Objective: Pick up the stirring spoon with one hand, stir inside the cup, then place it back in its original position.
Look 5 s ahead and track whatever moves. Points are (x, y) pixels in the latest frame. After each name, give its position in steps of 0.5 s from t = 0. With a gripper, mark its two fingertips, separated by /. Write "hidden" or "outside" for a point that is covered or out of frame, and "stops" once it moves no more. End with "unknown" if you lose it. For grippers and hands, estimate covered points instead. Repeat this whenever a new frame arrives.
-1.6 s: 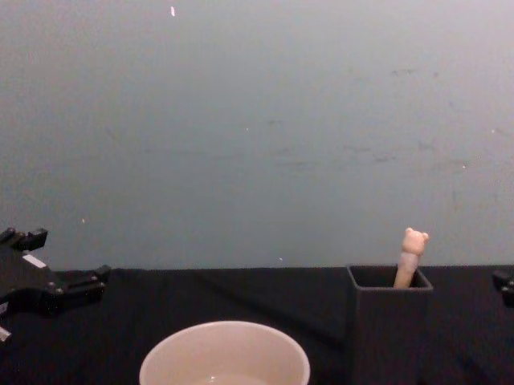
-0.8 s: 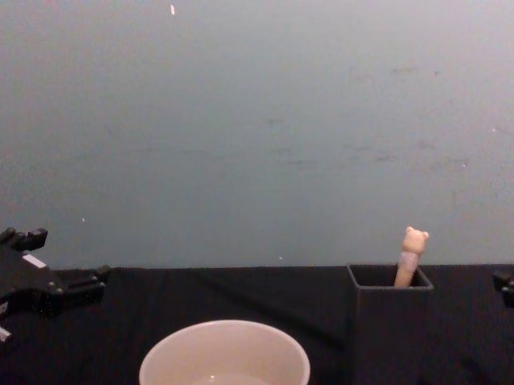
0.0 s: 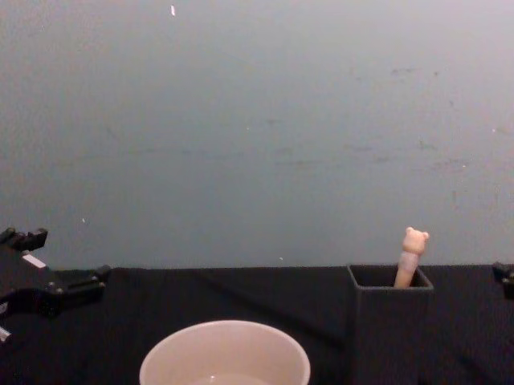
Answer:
robot's right gripper: (502, 272)/outside (511, 268)/outside (473, 280)/outside (427, 267)/(473, 245) (398, 260)/(444, 242) (388, 261)/(435, 245) (388, 261)/(434, 245) (388, 260)/(435, 245) (390, 259)/(432, 245) (400, 255)/(422, 248) (408, 254)/(418, 250)

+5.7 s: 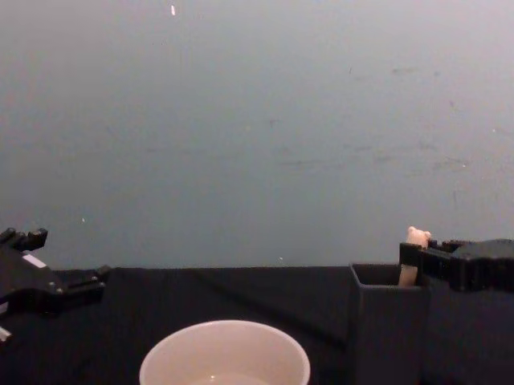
metal spoon with bear-shaped handle: (398, 311) (400, 282) (402, 253) (389, 213) (373, 171) (334, 227) (294, 284) (255, 340) (226, 353) (229, 335) (257, 319)
robot's right gripper: (408, 254)/(419, 250) (407, 249)/(417, 245) (419, 194)/(429, 192) (434, 123)/(444, 125) (399, 104)/(409, 106) (334, 143)/(344, 144) (288, 211)/(299, 208) (262, 263)/(274, 256) (223, 284)/(235, 276) (219, 266)/(232, 260) (263, 246)/(275, 241)

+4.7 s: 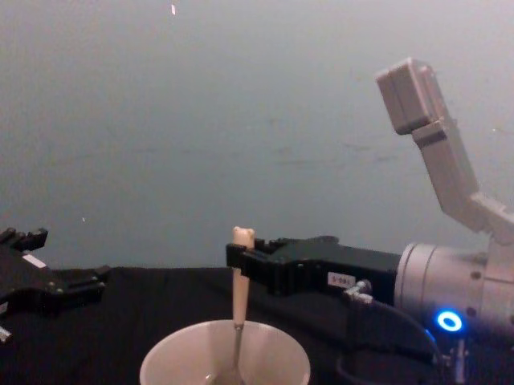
metal spoon with bear-shaped handle: (239, 322) (269, 318) (264, 334) (223, 338) (213, 321) (250, 304) (275, 324) (256, 344) (218, 344) (212, 318) (240, 306)
robot's right gripper: (236, 253)/(249, 249) (277, 245)/(288, 240) (273, 263)/(284, 257) (226, 260)/(238, 255) (213, 251)/(226, 246) (247, 236)/(259, 232) (275, 251)/(287, 246) (265, 267)/(276, 261) (214, 264)/(227, 259) (208, 248)/(221, 244) (239, 238)/(252, 234)

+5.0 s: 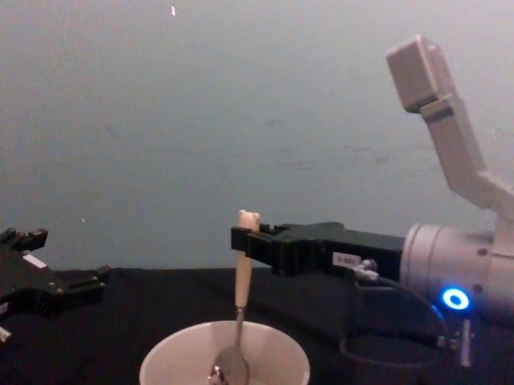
metal spoon with bear-shaped handle: (240, 306) (283, 310) (263, 341) (222, 339) (213, 320) (249, 305) (269, 318) (253, 341) (229, 321) (243, 308) (263, 278)
robot's right gripper: (239, 238)/(252, 234) (283, 239)/(295, 235) (271, 263)/(282, 257) (219, 265)/(233, 260) (212, 248)/(225, 244) (251, 232)/(263, 229) (285, 242)/(296, 239) (257, 265)/(269, 261) (230, 244)/(243, 241) (248, 233)/(260, 230) (271, 204)/(283, 203)

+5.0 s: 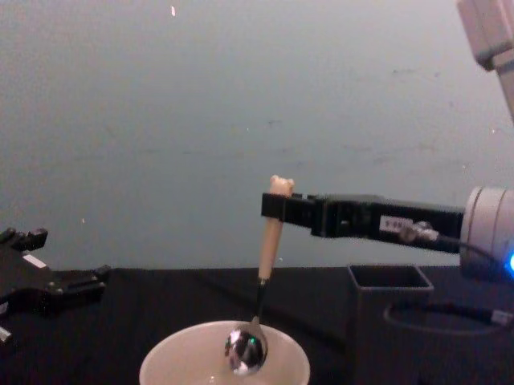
metal spoon with bear-shaped handle: (263, 278) (304, 210) (355, 200) (406, 190) (409, 228) (403, 274) (402, 302) (401, 310) (401, 311) (398, 311) (396, 310)
robot's right gripper: (271, 204)/(283, 203) (322, 137)/(333, 139) (399, 94)/(408, 98) (437, 108)/(447, 111) (428, 157)/(438, 159) (416, 209)/(426, 209) (413, 243)/(423, 242) (412, 255)/(422, 254) (412, 256)/(423, 255) (404, 257)/(426, 254) (394, 258)/(437, 253)

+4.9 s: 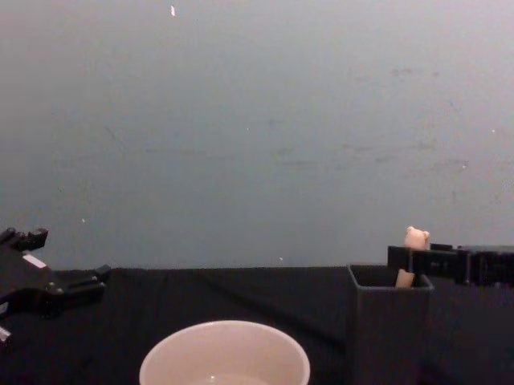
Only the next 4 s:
robot's right gripper: (395, 257)/(434, 253) (392, 257)/(439, 252) (414, 179)/(464, 186) (451, 243)/outside (464, 317)/outside stops

